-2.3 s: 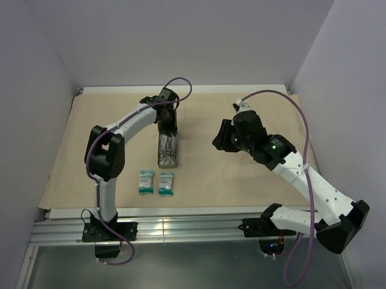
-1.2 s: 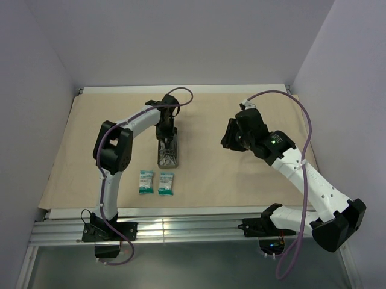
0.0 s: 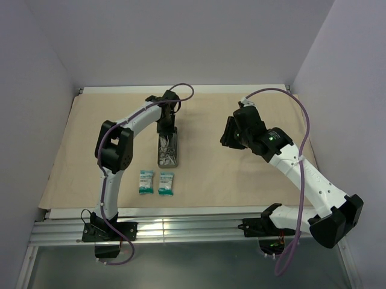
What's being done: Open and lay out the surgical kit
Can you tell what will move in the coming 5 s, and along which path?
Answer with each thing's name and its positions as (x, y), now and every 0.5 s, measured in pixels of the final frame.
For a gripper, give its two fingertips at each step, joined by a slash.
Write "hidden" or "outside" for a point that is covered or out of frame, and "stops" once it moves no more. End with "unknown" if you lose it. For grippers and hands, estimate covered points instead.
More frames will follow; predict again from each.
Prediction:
steel ring-handled forceps: (168, 148) (168, 145) (171, 143) (190, 143) (193, 146) stops
robot's left gripper: (168, 140)/(170, 140) (167, 142)/(169, 142) (173, 142)/(175, 142) (192, 138)/(192, 138) (195, 139)/(197, 139) (193, 143)/(196, 143) (193, 142)/(197, 143) (194, 141)/(199, 142) (194, 144)/(199, 145) (195, 144)/(196, 145) (194, 144)/(196, 144)
robot's right gripper: (222, 140)/(228, 141) (221, 140)/(228, 141) (220, 140)/(226, 141) (225, 139)/(231, 140) (232, 141)/(239, 142) stops

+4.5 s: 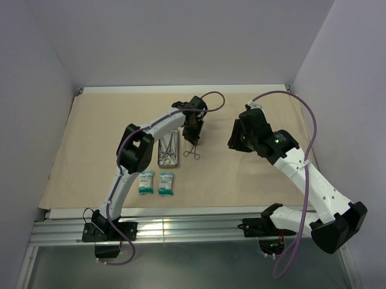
robot's right gripper: (230, 143)/(236, 144) (230, 143)/(237, 144) (232, 142)/(239, 143) (233, 142)/(240, 142) (235, 142)/(242, 142) (235, 142)/(242, 142) (235, 142)/(242, 142) (235, 143)/(242, 143) (236, 143)/(244, 143) (239, 144)/(246, 143) (239, 145)/(246, 145)

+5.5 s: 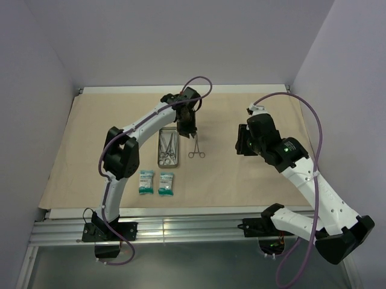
steel ring-handled forceps: (169, 146) (169, 146) (169, 146) (169, 146) (169, 146) (169, 146) (169, 146) (169, 146) (169, 143) (171, 141) (190, 139)
robot's left gripper: (190, 137)/(194, 137) (170, 145)/(174, 145) (168, 141)/(173, 141) (167, 141)/(172, 141) (168, 139)/(173, 139) (169, 137)/(174, 137) (169, 142)/(173, 142) (171, 143)/(172, 144) (173, 140)/(173, 140) (173, 138)/(173, 138) (191, 134)/(191, 134)
robot's right gripper: (237, 146)/(244, 146) (232, 143)/(239, 143) (231, 140)/(238, 141) (230, 140)/(237, 140) (230, 140)/(237, 140) (231, 140)/(237, 140) (230, 140)/(237, 140) (230, 139)/(237, 140) (231, 140)/(238, 140) (231, 140)/(238, 140) (235, 141)/(242, 142)

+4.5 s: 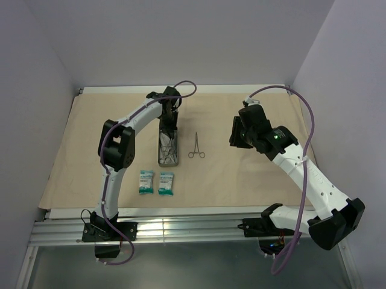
steel ring-handled forceps: (169, 141) (188, 139) (206, 142) (212, 144) (213, 145) stops
robot's left gripper: (173, 138)/(173, 138) (189, 134)/(189, 134) (208, 140)/(208, 140) (213, 141)/(213, 141) (214, 142)/(214, 142) (213, 143)/(215, 142) (213, 144)/(215, 143) (213, 143)/(216, 143) (210, 140)/(212, 139) (208, 135)/(211, 134) (163, 136)/(166, 135)
robot's right gripper: (231, 140)/(238, 140) (234, 141)/(241, 142) (239, 144)/(246, 145) (242, 148)/(249, 149) (243, 149)/(250, 149) (243, 150)/(251, 150) (245, 151)/(252, 152) (245, 152)/(252, 153) (245, 153)/(252, 153) (242, 151)/(249, 152) (226, 155)/(229, 155)

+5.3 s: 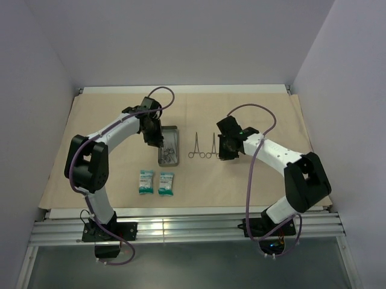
robot's left gripper: (160, 146)/(163, 146) (158, 145)/(161, 144) (158, 145)/(160, 144) (159, 140)/(161, 140) (159, 138)/(162, 137) (168, 142)/(171, 142) (169, 144)/(172, 144) (168, 142)/(172, 141) (165, 139)/(169, 138) (165, 142)/(169, 141) (165, 143)/(168, 142)
robot's right gripper: (222, 159)/(222, 159) (219, 162)/(219, 162) (218, 160)/(218, 160) (219, 158)/(219, 158) (217, 160)/(217, 160) (221, 147)/(222, 147) (230, 142)/(231, 142) (233, 144)/(235, 145) (234, 145)/(235, 145) (235, 144)/(236, 145) (237, 144)/(238, 144)

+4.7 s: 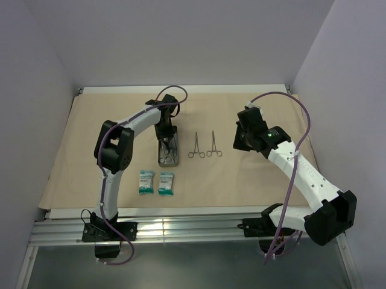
steel surgical scissors: (166, 143) (166, 143) (167, 142) (169, 139) (173, 141) (179, 147) (196, 170) (200, 175) (199, 178) stops
robot's left gripper: (165, 142)/(169, 141) (166, 142)/(167, 142) (166, 141)/(167, 141) (168, 140)/(170, 140) (171, 139)/(173, 139) (179, 143)/(180, 143) (198, 167)/(200, 167) (201, 172)/(202, 172) (199, 177)/(200, 177) (198, 177)/(201, 177) (204, 163)/(208, 163)
robot's right gripper: (235, 144)/(237, 145) (237, 144)/(239, 145) (238, 145)/(239, 145) (238, 146)/(240, 146) (239, 145)/(240, 145) (240, 145)/(242, 146) (240, 146)/(242, 147) (242, 145)/(244, 145) (244, 141)/(246, 141) stops

